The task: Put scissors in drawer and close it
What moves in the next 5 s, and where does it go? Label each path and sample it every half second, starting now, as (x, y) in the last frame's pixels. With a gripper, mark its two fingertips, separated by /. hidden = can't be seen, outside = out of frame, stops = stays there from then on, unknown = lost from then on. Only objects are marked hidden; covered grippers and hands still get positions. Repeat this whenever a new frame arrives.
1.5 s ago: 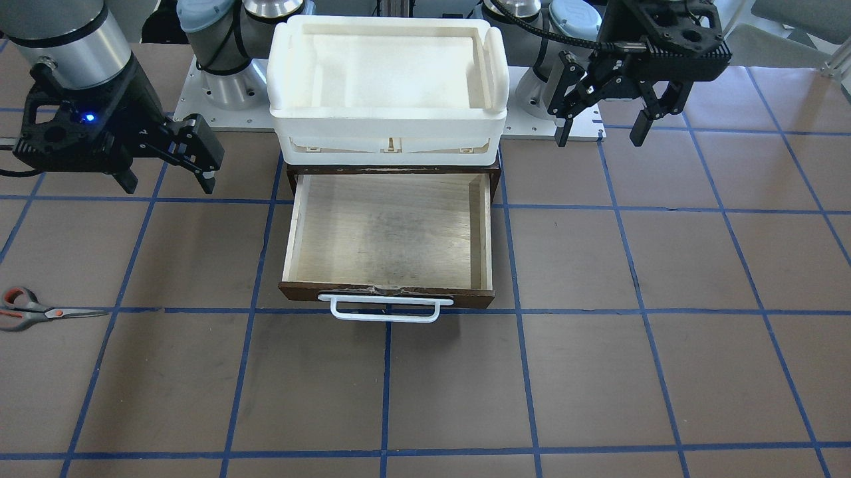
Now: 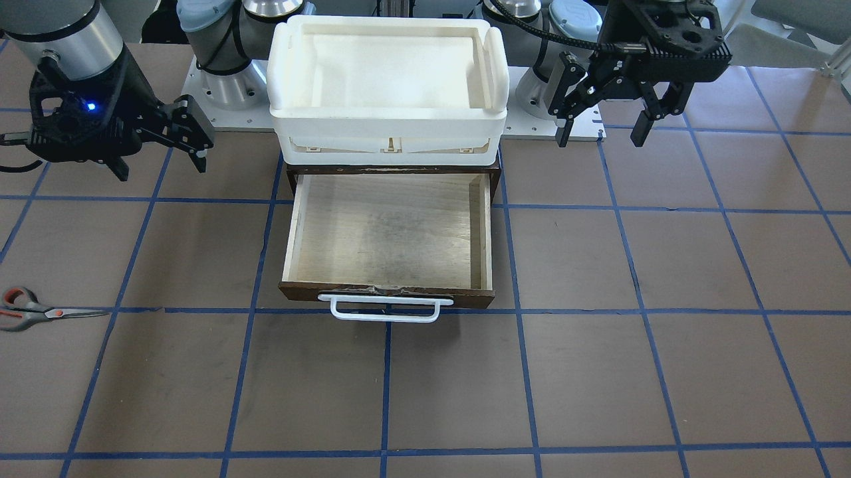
left gripper: (125, 179)/(202, 170) (75, 194)/(130, 185) (25, 208)/(58, 201) (3, 244)/(28, 228) (8, 302)/(39, 265) (16, 329)/(45, 283) (24, 330)/(48, 288) (29, 325)/(50, 297) (32, 320)/(49, 299) (32, 314)/(47, 295) (36, 307)/(49, 290)

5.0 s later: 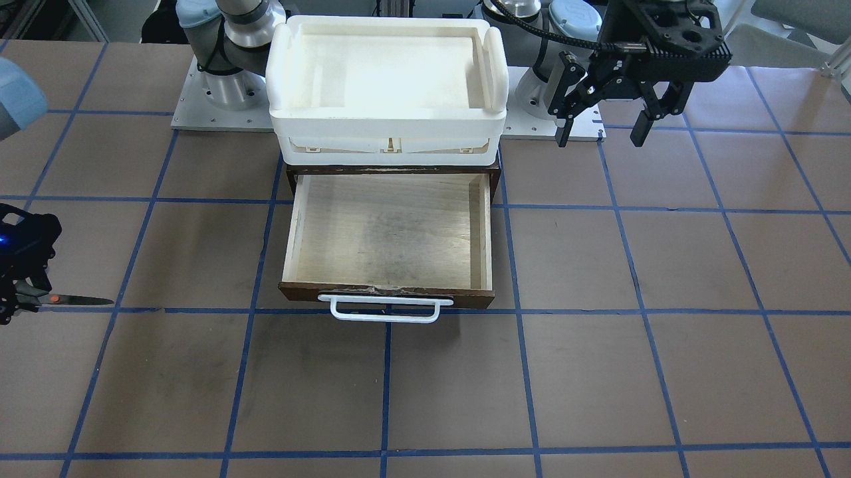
orange and grey scissors: (41, 297) (147, 279) (254, 260) (320, 248) (348, 241) (375, 235) (375, 245) stops
left gripper: (32, 308)/(45, 291) (135, 291)/(148, 274) (238, 274)/(251, 258) (306, 262)/(317, 246) (339, 255)/(347, 240) (372, 248)/(376, 234) (376, 252)/(380, 239) (314, 258)/(332, 245) (246, 264)/(279, 252) (190, 218)/(256, 192) (137, 173)/(221, 150)
right gripper: (560, 145)/(637, 145) (560, 145)/(637, 145) (560, 145)/(637, 145) (560, 144)/(637, 144) (560, 144)/(637, 144) (560, 143)/(637, 143) (560, 143)/(637, 143) (563, 155)/(639, 154) (566, 167)/(642, 166) (521, 211)/(587, 211) (476, 263)/(541, 264)

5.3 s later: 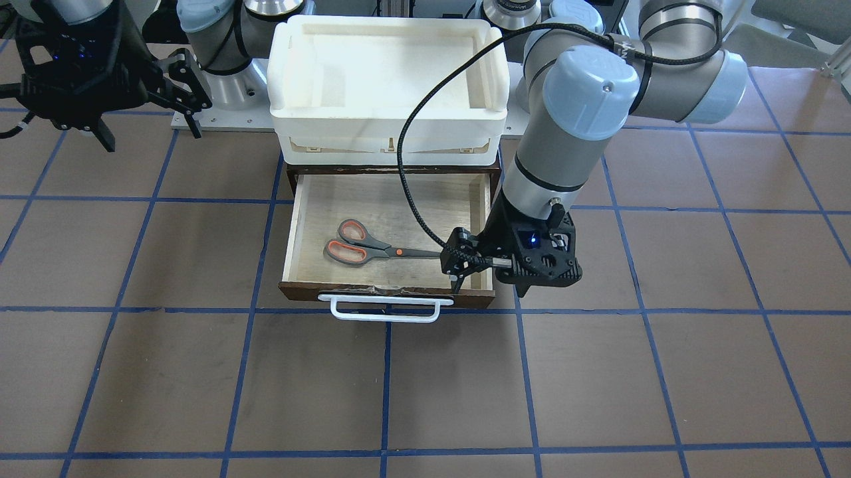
orange and grey scissors: (375, 247) (375, 247) (375, 247) (375, 247) (375, 247) (375, 247) (375, 247) (375, 246) (376, 244) (377, 236) (377, 221)
wooden drawer with white handle: (388, 240) (388, 240) (388, 240) (388, 240) (388, 240) (388, 240) (388, 240) (389, 238) (390, 235) (392, 228) (394, 216)
left gripper: (110, 150)/(198, 135) (106, 144)/(194, 130) (101, 138)/(189, 124) (96, 132)/(185, 118) (97, 135)/(186, 122) (99, 139)/(187, 125) stops
right gripper: (455, 292)/(521, 295) (436, 313)/(501, 317) (417, 333)/(481, 339) (398, 354)/(461, 361) (387, 356)/(443, 361) (375, 358)/(425, 360) (369, 356)/(407, 357) (369, 347)/(400, 348) (369, 338)/(398, 339) (372, 323)/(398, 323) (376, 300)/(402, 300)

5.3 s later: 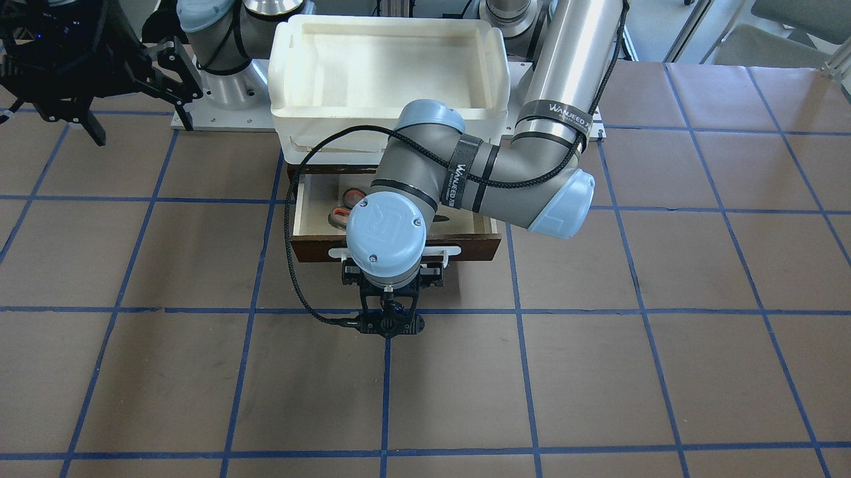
wooden drawer with white handle: (395, 210) (394, 202) (394, 195) stops
right gripper: (379, 288)/(404, 288) (386, 269)/(410, 269) (393, 250)/(416, 250) (395, 235)/(417, 235) (392, 224)/(415, 224) (391, 221)/(423, 222) (390, 226)/(438, 228) (425, 201)/(484, 203) (481, 160)/(545, 162) (537, 118)/(607, 121) (543, 129)/(616, 132)

